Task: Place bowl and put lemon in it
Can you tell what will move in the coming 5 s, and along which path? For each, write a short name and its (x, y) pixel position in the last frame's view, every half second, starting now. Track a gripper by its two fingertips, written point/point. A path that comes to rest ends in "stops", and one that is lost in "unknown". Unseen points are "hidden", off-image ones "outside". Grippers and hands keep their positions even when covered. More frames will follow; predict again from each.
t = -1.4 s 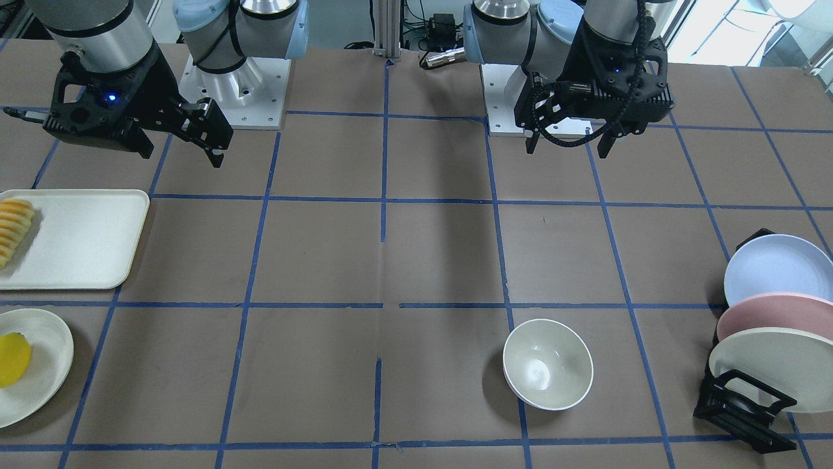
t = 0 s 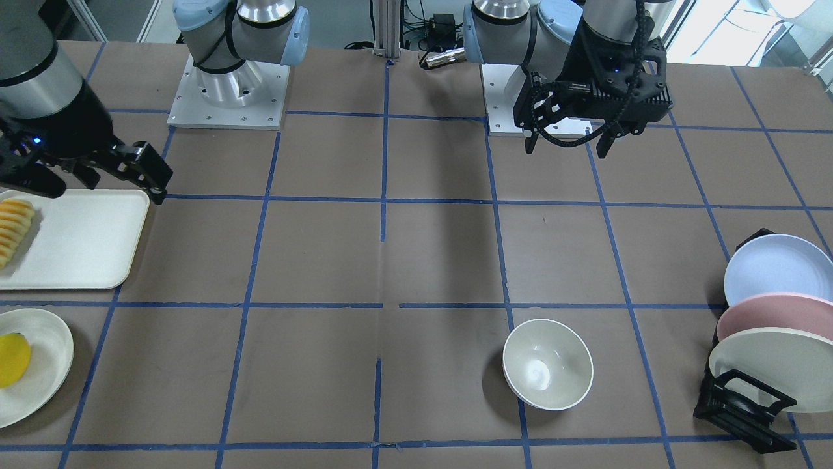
white bowl: (548, 365) (548, 365) (548, 365) (548, 365) (548, 365) (545, 365) (494, 342) (442, 319) (390, 295) (385, 292) (384, 291)
yellow lemon: (9, 358) (9, 358) (9, 358) (9, 358) (9, 358) (9, 358) hidden hidden hidden hidden (194, 309)
robot's left gripper: (595, 155)/(530, 151) (595, 158)/(530, 154) (610, 219)/(550, 219) (600, 318)/(549, 321) (604, 348)/(557, 351) (581, 353)/(576, 353) (579, 349)/(579, 349) (513, 321)/(513, 321) (430, 292)/(430, 292) (426, 292)/(426, 292) (474, 272)/(436, 274)
robot's right gripper: (160, 200)/(98, 186) (65, 238)/outside (5, 282)/outside (5, 327)/outside (15, 348)/outside (23, 356)/outside (14, 357)/outside outside outside (91, 301)/(42, 299) (213, 294)/(168, 292)

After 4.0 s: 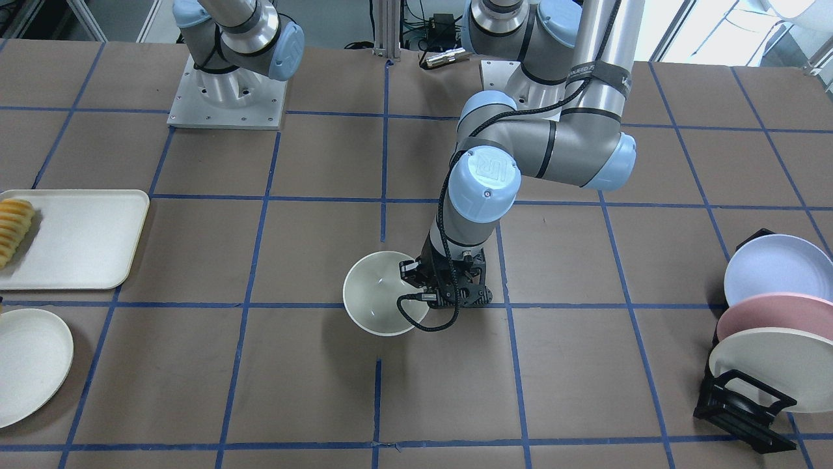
yellow lemon: hidden hidden (194, 309) (279, 289) (333, 288) (374, 288) (379, 290) stops
robot's left gripper: (429, 291)/(429, 291) (426, 292)/(426, 292) (482, 266)/(441, 267) (555, 213)/(496, 210) (569, 184)/(506, 180) stops
robot's right gripper: outside (104, 301)/(55, 299) (223, 293)/(178, 291) (320, 269)/(279, 267) (378, 271)/(340, 269) (395, 277)/(360, 275) (396, 282)/(362, 280) (395, 283)/(362, 281) (395, 283)/(362, 282) (395, 285)/(362, 284) (401, 286)/(356, 285)

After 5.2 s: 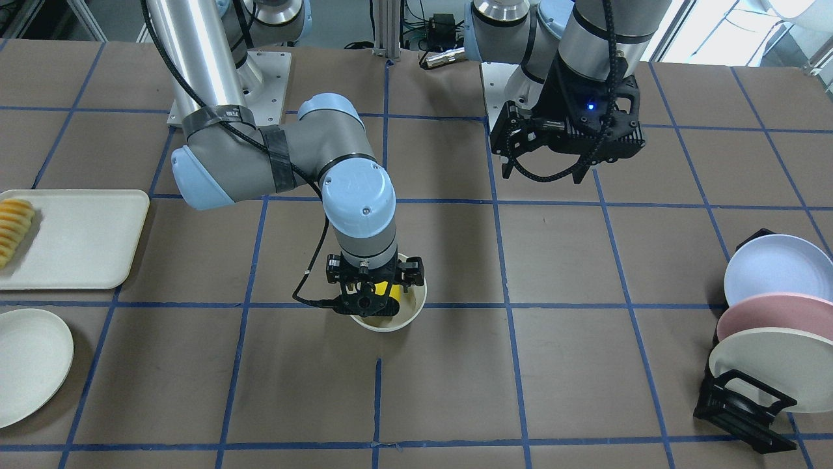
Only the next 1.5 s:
robot's right gripper: (402, 286)/(353, 284) (334, 271)/(278, 265) (213, 218)/(148, 212) (195, 177)/(128, 170)

